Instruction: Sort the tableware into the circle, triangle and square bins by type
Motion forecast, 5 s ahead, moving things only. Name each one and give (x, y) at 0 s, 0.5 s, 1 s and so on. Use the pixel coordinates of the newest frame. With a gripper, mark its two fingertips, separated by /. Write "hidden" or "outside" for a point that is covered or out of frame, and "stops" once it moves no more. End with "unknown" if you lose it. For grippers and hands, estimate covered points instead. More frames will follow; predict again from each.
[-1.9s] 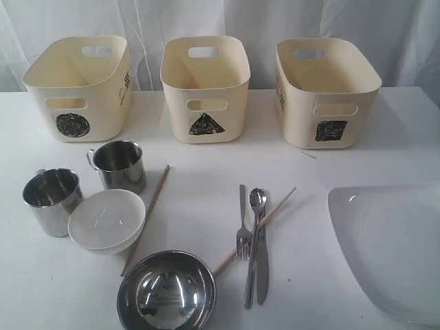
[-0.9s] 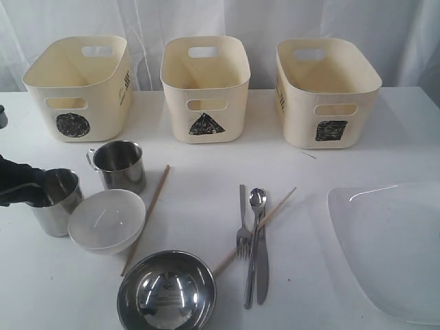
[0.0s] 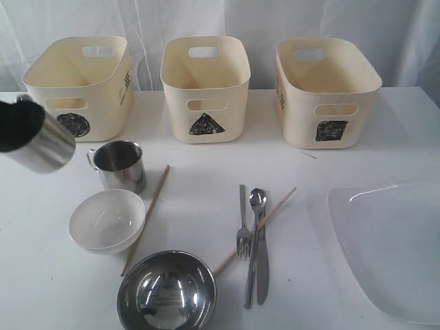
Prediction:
steel mug: (37, 136) (41, 33) (71, 74) (72, 100) hidden hidden hidden (72, 100) stops
steel mug: (119, 168) (119, 168) (119, 168) (119, 168) (119, 168) (118, 168) (114, 168) (82, 81) (74, 48) (86, 77) (89, 85)
robot's left gripper: (23, 136)/(34, 134) (32, 30)/(42, 29) (54, 61)/(78, 61) (64, 67)/(80, 66) (85, 121)/(113, 121) (103, 136)/(127, 145) (112, 161)/(123, 165) (83, 76)/(89, 80) (48, 30)/(56, 33) (19, 3)/(47, 5) (55, 124)/(84, 125)

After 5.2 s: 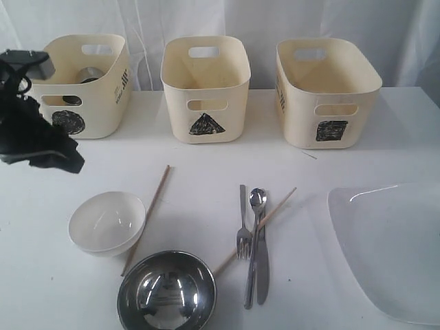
white bowl: (107, 223) (107, 223) (113, 225) (108, 150) (94, 96) (83, 57) (76, 82) stops
robot's left gripper: (56, 158)/(87, 160) (53, 190)/(93, 191) (87, 219)/(102, 217) (82, 120)/(87, 120) (47, 5)/(52, 5) (57, 44)/(64, 45) (37, 38)/(59, 39) (67, 149)/(91, 154) (108, 209)/(141, 221) (120, 240)/(153, 250) (145, 266)/(168, 275)

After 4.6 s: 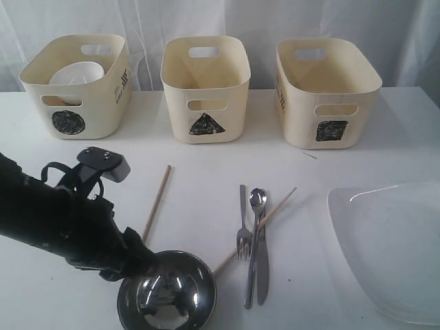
steel bowl: (166, 293) (166, 292) (165, 292) (165, 291) (161, 291) (126, 233) (65, 101) (46, 38) (63, 62) (67, 70) (67, 70)
robot's left gripper: (131, 248)/(163, 258) (147, 269)/(166, 276) (143, 262)/(166, 277) (94, 252)/(122, 270) (107, 257)/(143, 273) (130, 272)/(136, 275) (17, 27)/(26, 28) (25, 37)/(32, 38) (28, 50)/(50, 49) outside/(6, 17) outside

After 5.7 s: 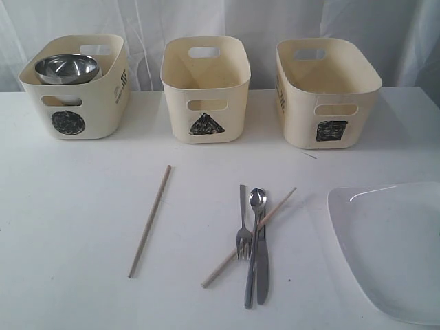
wooden chopstick: (150, 221) (150, 221) (150, 221) (150, 221) (150, 221) (150, 221) (150, 221) (150, 221) (150, 221) (152, 219) (161, 205)
robot's right gripper: outside outside outside outside outside (362, 188)/(391, 178) (230, 155)/(267, 145) (139, 199)/(178, 194) (128, 208)/(164, 206) (135, 219)/(170, 217) (145, 236)/(160, 232)

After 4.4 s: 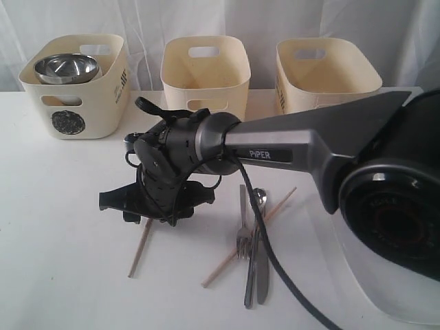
wooden chopstick: (150, 221) (159, 207) (169, 193) (179, 179) (195, 128) (211, 77) (223, 41) (221, 65) (220, 90) (219, 95) (219, 95)
robot's right gripper: (135, 219)/(170, 216) (139, 232)/(162, 228) (164, 242)/(167, 240) (182, 195)/(186, 193) (242, 76)/(246, 76) (229, 30)/(233, 31) (221, 33)/(224, 33) (217, 46)/(227, 46) (260, 124)/(278, 121) (249, 228)/(277, 223) (235, 223)/(264, 223)

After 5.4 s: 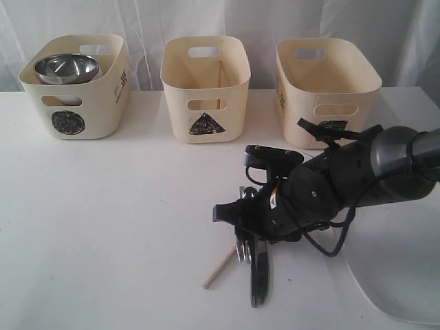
wooden chopstick: (219, 95) (219, 95) (219, 95) (219, 95) (219, 95) (219, 95) (215, 98) (208, 105) stops
steel fork: (243, 225) (247, 217) (247, 183) (247, 115) hidden hidden (216, 63) (213, 105) stops
steel spoon: (252, 245) (255, 239) (256, 203) (252, 125) (236, 71) (223, 37) (217, 76) (208, 102) stops
steel table knife: (261, 249) (251, 246) stops
robot's right gripper: (235, 231)/(265, 233) (245, 229)/(252, 230) (242, 186)/(247, 187) (248, 87)/(253, 88) (232, 25)/(237, 26) (216, 27)/(220, 28) (215, 53)/(221, 54) (222, 32)/(233, 32) (264, 72)/(277, 70) (249, 178)/(278, 173) (236, 221)/(264, 216)

